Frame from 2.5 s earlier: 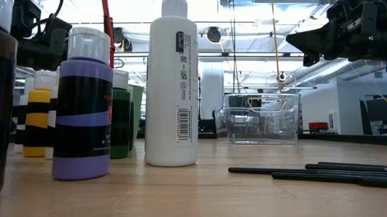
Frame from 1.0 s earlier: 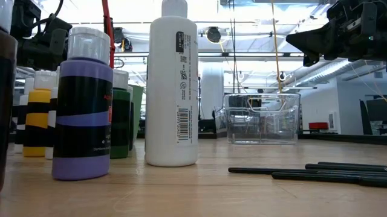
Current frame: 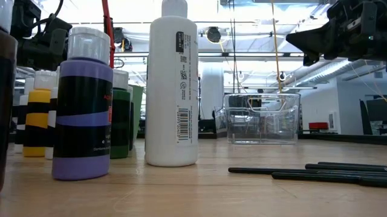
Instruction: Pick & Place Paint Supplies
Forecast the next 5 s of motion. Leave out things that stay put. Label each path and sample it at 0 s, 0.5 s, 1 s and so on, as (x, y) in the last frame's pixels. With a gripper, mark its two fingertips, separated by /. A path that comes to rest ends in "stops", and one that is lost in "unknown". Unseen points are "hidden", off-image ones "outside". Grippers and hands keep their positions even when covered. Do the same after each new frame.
long black paintbrush: (311, 172) (311, 172) (311, 172) (311, 172) (311, 172) (311, 172) (311, 172) (313, 174) (315, 176) (317, 178) (317, 178)
black paintbrush: (336, 178) (336, 178) (336, 178) (336, 178) (336, 178) (336, 178) (336, 178) (339, 183) (344, 192) (349, 200) (351, 204)
black paintbrush: (375, 182) (375, 182) (375, 182) (375, 182) (375, 182) (375, 182) (377, 183) (379, 185) (381, 188) (382, 190) (383, 191)
robot's right gripper: (289, 47)/(289, 47) (296, 12)/(295, 12) outside outside outside outside outside outside outside outside outside

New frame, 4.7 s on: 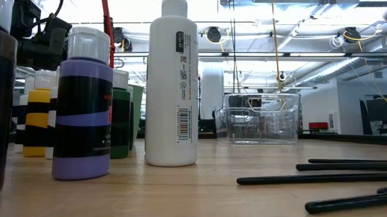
robot's left gripper: (110, 67)/(110, 67) (110, 67)/(110, 67) (110, 67)/(110, 67) (110, 67)/(110, 67) (110, 67)/(110, 67) (110, 67)/(110, 67) (110, 49)/(110, 49) (110, 11)/(110, 11) outside outside outside
robot's right gripper: outside (268, 5)/(268, 5) (208, 10)/(208, 10) (186, 14)/(186, 14) (196, 45)/(196, 45) (195, 45)/(195, 46) (197, 43)/(197, 43) (187, 18)/(187, 18) (183, 19)/(183, 19) (182, 12)/(182, 12) (182, 15)/(182, 15)

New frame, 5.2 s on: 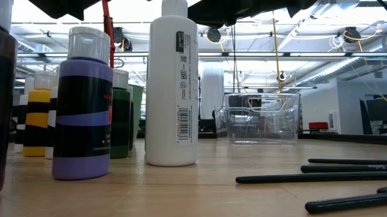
black paintbrush: hidden hidden hidden hidden (125, 54) (119, 70) hidden hidden hidden hidden hidden
robot's left gripper: outside outside outside outside (129, 33)/(129, 33) (125, 60)/(125, 60) (124, 74)/(124, 74) (125, 76)/(124, 74) (119, 41)/(118, 38) (113, 66)/(113, 66) (110, 79)/(109, 79)
robot's right gripper: (182, 17)/(182, 17) (182, 18)/(182, 18) (183, 19)/(183, 20) (205, 55)/(204, 56) (232, 63)/(232, 63) (255, 49)/(255, 49) (255, 52)/(255, 52) (256, 52)/(255, 52) (256, 57)/(256, 57) (256, 56)/(256, 57) (255, 37)/(255, 37)

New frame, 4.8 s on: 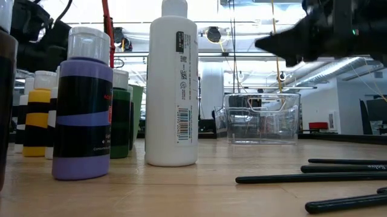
thin black paintbrush: (356, 162) (356, 162) (356, 162) (356, 162) (353, 160) (352, 127) (306, 89) (228, 57) (151, 25) (152, 27) (152, 28)
robot's left gripper: (112, 74)/(112, 74) (111, 75)/(110, 75) (111, 74)/(110, 74) (111, 75)/(110, 75) (111, 76)/(110, 76) (111, 76)/(110, 76) (111, 74)/(110, 74) (108, 58)/(108, 58) (104, 40)/(103, 40) outside outside
robot's right gripper: (254, 39)/(254, 40) (318, 33)/(318, 33) outside outside outside outside (303, 42)/(303, 42) (189, 7)/(189, 7) (170, 48)/(170, 48) (171, 53)/(171, 53) (172, 52)/(172, 52)

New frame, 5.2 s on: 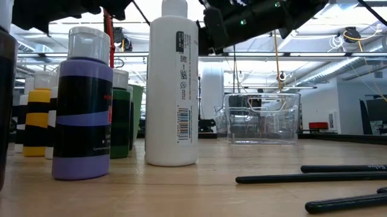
thin black paintbrush: (152, 29) (155, 22) (154, 23) (143, 21) (127, 37) (120, 67) (124, 92) (128, 100) stops
robot's left gripper: outside outside outside outside (126, 22)/(126, 22) (130, 55)/(130, 55) (140, 76)/(140, 76) (141, 89)/(141, 89) (142, 88)/(142, 88) (145, 65)/(145, 62) (111, 13)/(109, 11)
robot's right gripper: (173, 49)/(173, 49) (175, 42)/(175, 42) (176, 47)/(176, 47) (190, 45)/(191, 45) (238, 84)/(239, 84) (251, 90)/(251, 90) stops

